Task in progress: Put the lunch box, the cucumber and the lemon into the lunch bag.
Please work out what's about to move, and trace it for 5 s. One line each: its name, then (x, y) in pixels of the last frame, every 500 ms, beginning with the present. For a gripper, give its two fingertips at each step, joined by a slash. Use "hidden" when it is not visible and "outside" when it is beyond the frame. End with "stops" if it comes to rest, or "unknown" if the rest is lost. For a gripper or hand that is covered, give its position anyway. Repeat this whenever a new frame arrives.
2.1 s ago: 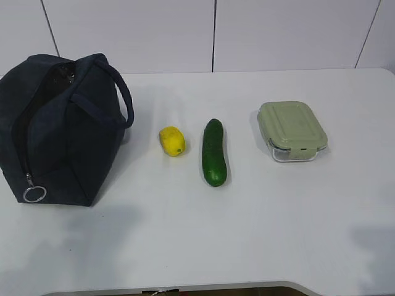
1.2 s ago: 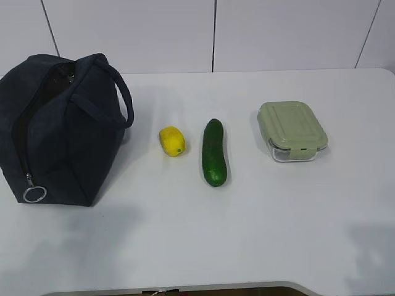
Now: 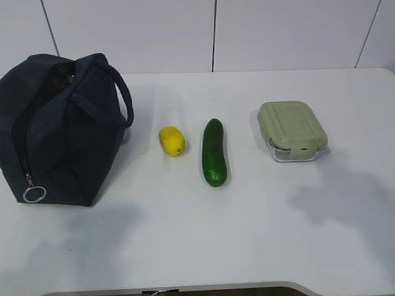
robot's right gripper: outside (360, 127)/outside (306, 72)/(326, 87) (333, 78)/(351, 92) (332, 87)/(351, 102) (320, 107)/(338, 121) (320, 105)/(338, 116) (318, 107)/(336, 120) (309, 113)/(324, 126) (305, 116)/(319, 129) (304, 115)/(318, 128)

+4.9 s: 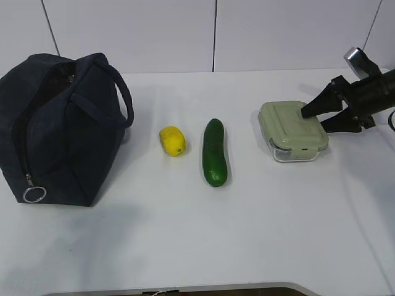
glass lunch box with green lid: (293, 131) (293, 131) (286, 131) (282, 132) (279, 132) (279, 132) (277, 132) stops
robot's right gripper: (304, 115)/(318, 128) (302, 115)/(316, 128) (289, 121)/(303, 133) (285, 122)/(299, 133) (285, 122)/(297, 131) stops

